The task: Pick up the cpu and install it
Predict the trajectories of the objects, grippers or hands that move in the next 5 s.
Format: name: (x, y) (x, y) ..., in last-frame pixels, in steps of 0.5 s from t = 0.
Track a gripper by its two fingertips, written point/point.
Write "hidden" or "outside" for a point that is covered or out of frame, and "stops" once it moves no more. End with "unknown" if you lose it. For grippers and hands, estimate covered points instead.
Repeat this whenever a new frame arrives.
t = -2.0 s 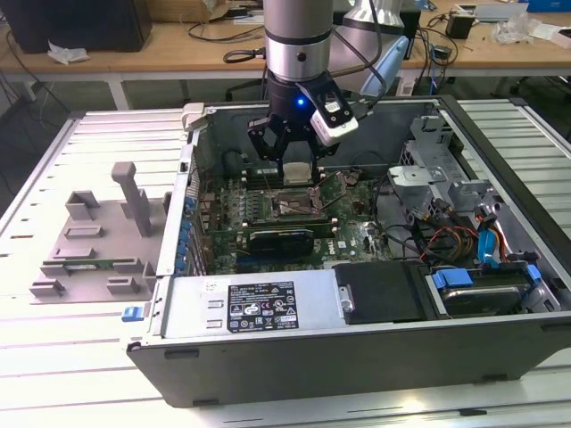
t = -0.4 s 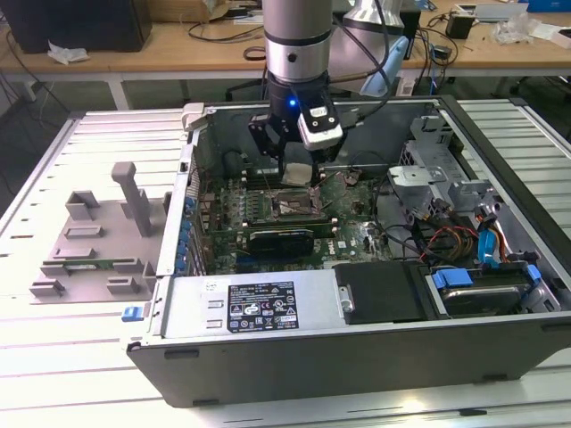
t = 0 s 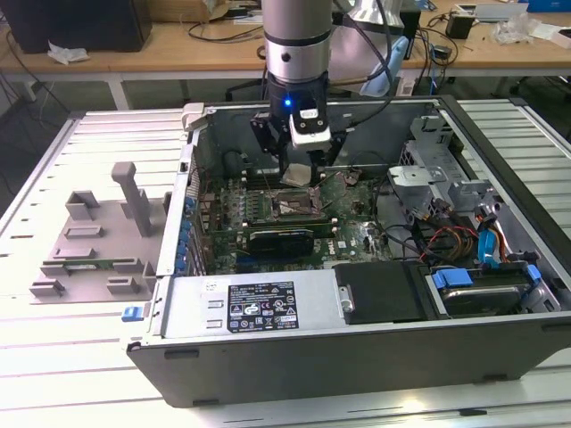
gripper: (313, 181)/(287, 174) (313, 185)/(290, 174) (312, 186)/(291, 174) (311, 188)/(292, 174) (310, 190)/(294, 174) (309, 191)/(295, 175) (307, 193)/(297, 175) (306, 193)/(298, 176) (304, 195)/(299, 176) stops

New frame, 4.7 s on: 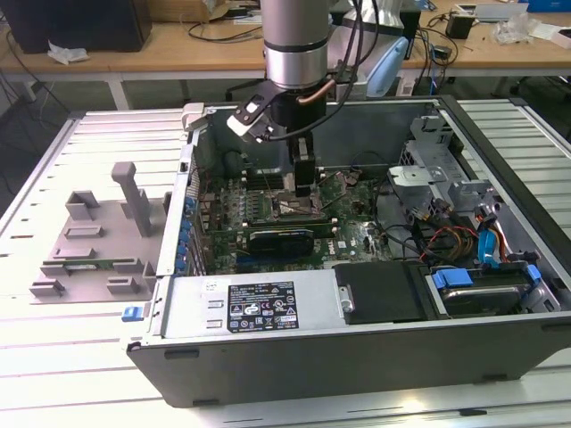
square silver CPU: (297, 181) (298, 184) (298, 188) (299, 191) (298, 193) (297, 195) (296, 198) (295, 199) stops
gripper: (302, 195)/(299, 177) (302, 199)/(299, 181) (302, 201)/(299, 183) (302, 203)/(299, 185) (301, 208)/(298, 190) (301, 211)/(298, 193) (300, 210)/(297, 192) (297, 212)/(294, 194) stops

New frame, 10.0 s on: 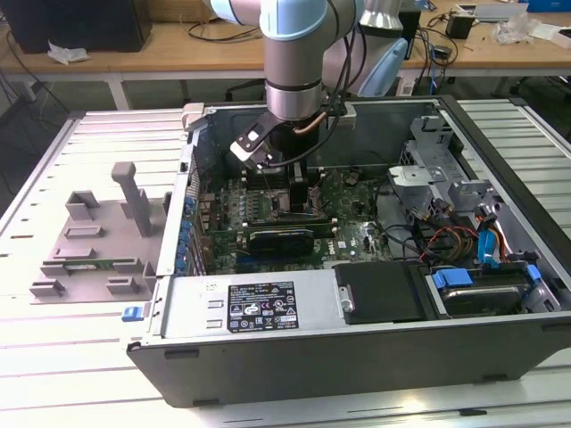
gripper: (296, 211)/(293, 191) (296, 204)/(293, 184) (297, 200)/(294, 180) (297, 198)/(294, 178) (297, 198)/(294, 178) (296, 193)/(295, 186) (295, 189)/(295, 189) (295, 190)/(295, 190) (296, 191)/(296, 191) (297, 186)/(296, 186) (297, 186)/(296, 185)

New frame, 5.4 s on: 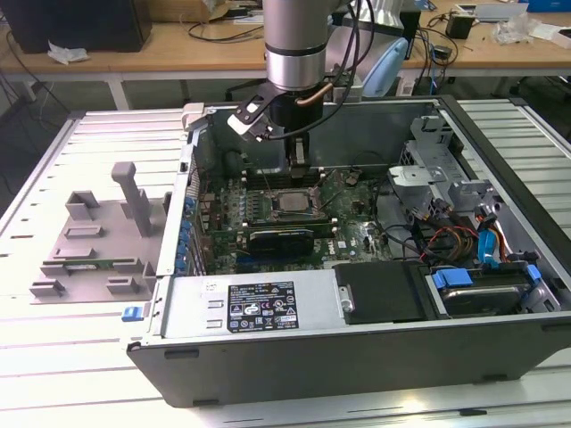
gripper: (297, 186)/(296, 185) (297, 186)/(296, 185) (297, 186)/(296, 185) (297, 184)/(297, 184) (297, 175)/(297, 175) (298, 166)/(298, 166) (298, 161)/(298, 160) (300, 161)/(300, 160) (306, 161)/(306, 160) (315, 160)/(315, 160) (328, 160)/(328, 160)

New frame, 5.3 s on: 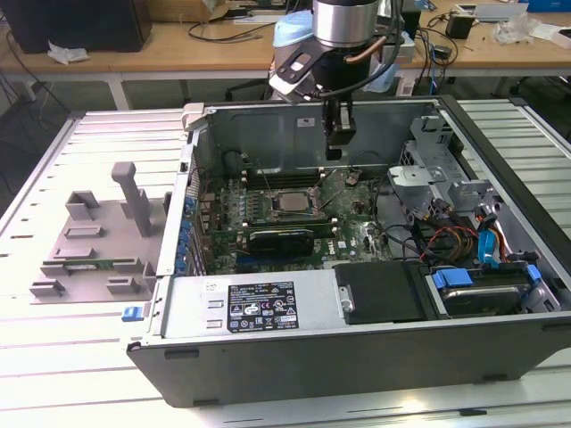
gripper: (333, 160)/(333, 160) (341, 160)/(341, 160) (342, 160)/(342, 160) (352, 161)/(352, 161) (360, 163)/(360, 163) (362, 163)/(362, 163) (362, 163)/(362, 163) (362, 166)/(362, 166) (360, 172)/(360, 172) (355, 180)/(355, 180) (349, 183)/(349, 182)

